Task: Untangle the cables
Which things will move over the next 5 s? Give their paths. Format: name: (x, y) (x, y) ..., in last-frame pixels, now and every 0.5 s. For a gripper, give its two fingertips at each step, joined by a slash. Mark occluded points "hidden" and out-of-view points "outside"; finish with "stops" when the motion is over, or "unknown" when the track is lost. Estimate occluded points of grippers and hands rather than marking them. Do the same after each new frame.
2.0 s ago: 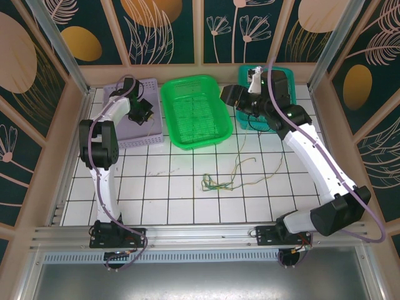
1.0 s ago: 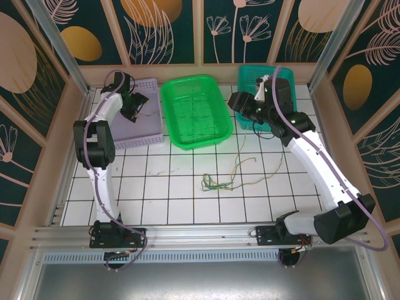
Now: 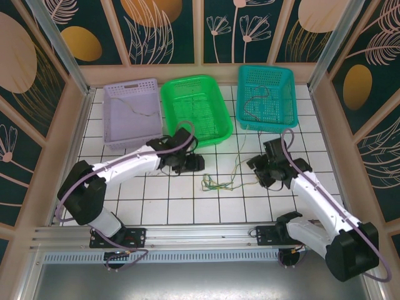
yellow cable: (242, 182) (244, 183) (249, 183) (254, 178) (255, 179) (256, 174) (255, 165) (251, 161) (241, 162) (231, 163) (233, 161)
yellow cable: (241, 181) (242, 182) (245, 182) (249, 179) (251, 179) (252, 176) (251, 167) (246, 163) (237, 164) (227, 166) (229, 164)
yellow cable: (231, 170) (233, 171) (236, 173) (238, 174) (239, 174) (238, 171) (232, 163) (225, 159) (216, 157) (207, 155) (208, 155)
green cable: (216, 184) (217, 186) (223, 187) (231, 186) (234, 187) (235, 182) (233, 171) (226, 168) (218, 170) (210, 172) (212, 172)
robot's left gripper: (189, 167)/(201, 166) (200, 174)/(211, 175) (202, 173)/(213, 181) (212, 173)/(221, 184) (221, 181)/(226, 189) (225, 185)/(225, 186) (220, 171)/(221, 171) (213, 171)/(213, 171) (204, 173)/(204, 174) (194, 179)/(195, 179) (196, 178)/(196, 179)
robot's right gripper: (250, 166)/(257, 176) (251, 182)/(254, 191) (262, 175)/(262, 175) (265, 171)/(265, 172) (266, 172)/(267, 172) (267, 170)/(267, 170) (274, 154)/(274, 154) (270, 152)/(270, 152) (261, 152)/(261, 152) (245, 141)/(256, 147) (202, 149)/(215, 148)

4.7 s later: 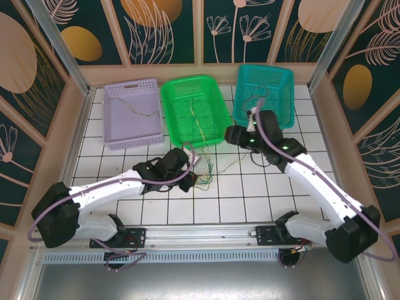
yellow cable: (227, 164) (237, 159) (247, 154) (255, 150) (256, 144) (261, 126) (261, 123) stops
yellow cable: (224, 167) (233, 163) (243, 158) (250, 155) (250, 150) (256, 134) (256, 130) (256, 129) (255, 129) stops
yellow cable: (204, 154) (210, 156) (217, 159) (221, 160) (220, 158) (222, 151) (224, 155) (227, 160) (225, 161) (223, 161) (220, 160)
green cable: (207, 173) (216, 172) (225, 170) (231, 168) (230, 165) (236, 156) (237, 155) (237, 154) (235, 154) (233, 153) (231, 151)
robot's left gripper: (195, 178)/(196, 178) (195, 177)/(196, 177) (185, 165)/(186, 165) (170, 173)/(170, 173) (195, 163)/(207, 162) (218, 146)/(232, 144) (211, 153)/(224, 144) (217, 158)/(225, 144) (200, 156)/(212, 149) (202, 162)/(215, 170) (215, 158)/(221, 164)
robot's right gripper: (228, 133)/(241, 136) (210, 147)/(211, 147) (243, 144)/(244, 144) (269, 135)/(269, 136) (267, 132)/(267, 132) (266, 115)/(266, 115) (266, 111)/(267, 111) (267, 111)/(267, 111) (265, 111)/(265, 111) stops

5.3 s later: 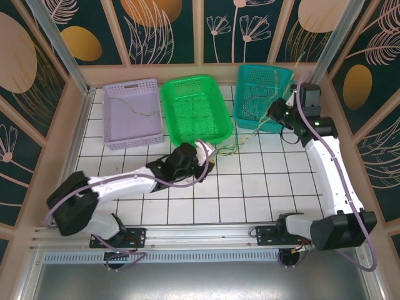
yellow cable: (261, 122) (284, 121) (283, 127) (276, 134) (263, 131) (250, 126) (241, 121) (240, 119) (238, 113) (237, 102) (246, 99)
yellow cable: (254, 130) (256, 134) (247, 153) (243, 160) stops
yellow cable: (217, 157) (187, 152) (181, 150) (187, 163) (189, 168) (190, 170) stops
green cable: (229, 147) (216, 142) (208, 147) (213, 166) (214, 170) stops
robot's left gripper: (213, 162)/(214, 162) (180, 159)/(181, 159) (172, 154)/(172, 154) (181, 163)/(182, 163) (183, 169)/(185, 170) (178, 136)/(199, 142) (213, 120)/(227, 117) (212, 132)/(219, 131) (217, 128)/(217, 128) (241, 142)/(241, 142) (240, 181)/(240, 182)
robot's right gripper: (272, 108)/(272, 109) (302, 109)/(303, 109) (296, 117)/(296, 117) (279, 133)/(280, 134) (263, 118)/(263, 118) (259, 111)/(260, 112) (245, 106)/(245, 106) (244, 103)/(245, 103) (246, 98)/(246, 98) (239, 83)/(240, 84) (250, 82)/(251, 82)

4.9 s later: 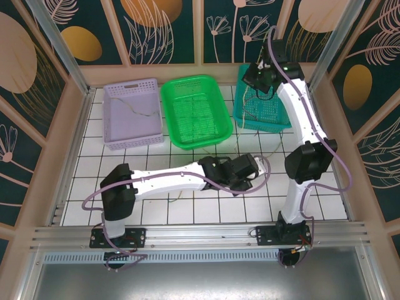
yellow cable: (244, 100) (253, 93) (262, 84) (262, 86) (250, 94) (246, 94) (218, 111) (190, 119) (183, 121) (172, 122) (156, 119)
robot's left gripper: (244, 179)/(245, 180) (227, 172)/(231, 182) (199, 130)/(216, 130) (201, 131)/(211, 119) (217, 133)/(217, 114) (213, 145)/(213, 130) (168, 130)/(168, 130) (163, 109)/(171, 101) (174, 116)/(185, 113) (179, 116)/(179, 116) (167, 113)/(168, 112)
robot's right gripper: (247, 80)/(247, 80) (255, 78)/(255, 78) (276, 56)/(276, 56) (274, 63)/(274, 63) (257, 75)/(257, 75) (254, 73)/(254, 73) (226, 84)/(226, 84) (186, 84)/(187, 84) (176, 89)/(176, 90) (172, 95)/(172, 95) (179, 101)/(186, 106)

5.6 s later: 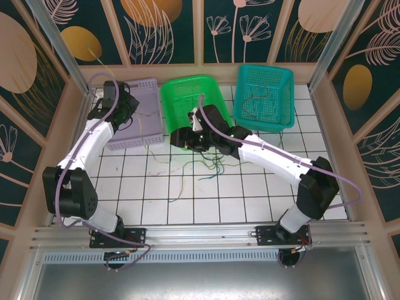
yellow cable: (137, 117) (132, 106) (127, 96) (124, 94) (139, 118) (137, 118) (127, 110) (117, 102) (122, 111) (126, 119) (130, 126)
robot's left gripper: (131, 104)/(131, 104) (127, 85)/(127, 84) (128, 91)/(128, 91) (130, 95)/(130, 95) (143, 139)/(143, 139) (132, 118)/(133, 117) (124, 89)/(124, 89) (98, 107)/(99, 107) (85, 94)/(85, 94) (104, 127)/(104, 126) (115, 137)/(116, 137)
robot's right gripper: (171, 141)/(181, 143) (154, 124)/(160, 138) (155, 113)/(155, 131) (167, 110)/(167, 111) (164, 113)/(165, 114) (168, 94)/(182, 101) (186, 95)/(201, 104) (217, 64)/(226, 79) (213, 88)/(224, 102) (214, 94)/(224, 108) (215, 99)/(224, 112)

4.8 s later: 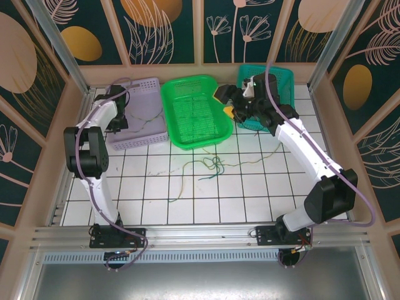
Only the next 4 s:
yellow cable: (244, 161) (244, 161) (244, 161) (244, 161) (244, 161) (244, 161) (250, 159) (259, 155) (269, 151)
yellow cable: (191, 172) (191, 172) (191, 172) (191, 172) (191, 172) (191, 172) (185, 171) (176, 171) (166, 170)
green cable: (214, 169) (214, 169) (214, 169) (214, 169) (214, 169) (214, 169) (217, 166) (222, 162) (228, 158)
robot's left gripper: (112, 132)/(112, 131) (116, 138)/(116, 138) (114, 138)/(122, 137) (108, 126)/(121, 124) (121, 105)/(131, 101) (187, 156)/(194, 154) (178, 179)/(190, 180) (175, 185)/(176, 185) (150, 181)/(150, 181)
robot's right gripper: (214, 96)/(224, 109) (215, 100)/(225, 113) (215, 100)/(225, 113) (215, 100)/(224, 113) (236, 120)/(243, 131) (258, 159)/(264, 171) (255, 155)/(260, 165) (259, 162)/(259, 162) (281, 152)/(281, 152)

